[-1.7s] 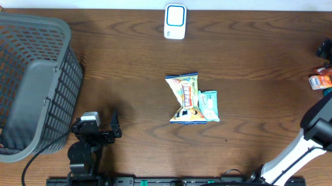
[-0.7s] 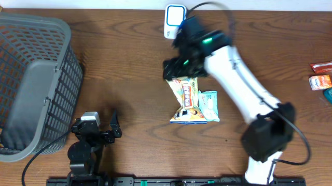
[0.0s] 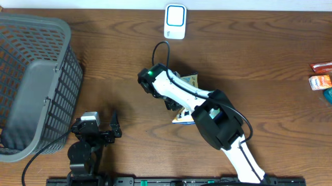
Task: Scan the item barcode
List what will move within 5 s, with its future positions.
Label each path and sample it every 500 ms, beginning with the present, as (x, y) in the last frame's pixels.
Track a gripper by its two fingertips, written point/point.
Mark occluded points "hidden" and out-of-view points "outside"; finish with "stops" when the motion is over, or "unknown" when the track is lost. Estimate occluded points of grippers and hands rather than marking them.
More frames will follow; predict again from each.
yellow snack bag: (186, 99) (173, 102) (168, 91) (160, 78) (154, 77) (166, 83) (178, 73) (179, 61) hidden (189, 31) (194, 37)
robot's right gripper: (186, 104)/(194, 99) (180, 102)/(180, 102) (167, 96)/(167, 96) (160, 83)/(160, 83) (154, 83)/(154, 83) (165, 95)/(165, 95) (183, 70)/(183, 70) (185, 46)/(185, 46) (188, 25)/(188, 25) (193, 25)/(193, 25) (185, 42)/(200, 31)

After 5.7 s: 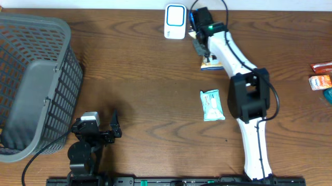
yellow snack bag: (206, 48) (243, 53) (273, 61) (304, 69) stops
light teal wipes pack: (212, 105) (212, 105) (212, 105) (212, 105) (212, 105) (212, 105) (214, 105) (218, 104) (187, 108) (163, 110) (159, 108)
robot's right gripper: (209, 46)/(209, 46) (294, 45)/(294, 45) (317, 58)/(329, 63) (296, 32)/(318, 53) (216, 64)/(246, 68) (197, 107)/(219, 101) (205, 106)/(221, 102) (219, 103)/(219, 103) (181, 107)/(181, 107) (157, 112)/(157, 112) (156, 109)/(156, 109)

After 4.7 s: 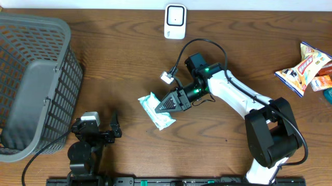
light teal wipes pack: (157, 111) (160, 106) (165, 97) (175, 90) (177, 65) (174, 24) (169, 9) (198, 11) (230, 14) (282, 56) (314, 89)
robot's right gripper: (156, 110)/(156, 110) (159, 106)/(159, 106) (163, 97)/(163, 97) (180, 89)/(180, 89) (176, 61)/(176, 61) (173, 32)/(173, 32) (166, 13)/(166, 13) (182, 14)/(182, 14) (233, 9)/(233, 9) (308, 51)/(308, 51) (317, 90)/(317, 90)

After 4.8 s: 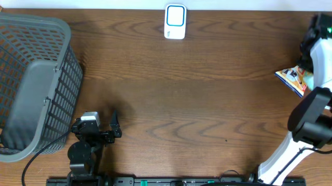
light teal wipes pack: (313, 81) (314, 103) stops
robot's right gripper: (322, 73)/(322, 73) (309, 86)/(331, 101) (291, 43)/(318, 59) (297, 76)/outside (299, 119)/outside (286, 125)/(327, 129) (265, 97)/(293, 100) (257, 99)/(281, 105) (255, 101)/(279, 109) stops

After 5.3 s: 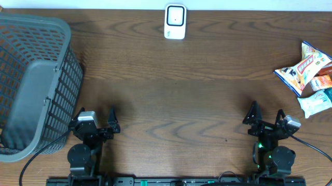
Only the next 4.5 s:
robot's right gripper: (255, 101)/(279, 109) (255, 101)/(279, 109) (255, 101)/(279, 109) (255, 101)/(279, 109) (267, 101)/(291, 113) (255, 103)/(285, 108) (252, 104)/(282, 107) stops

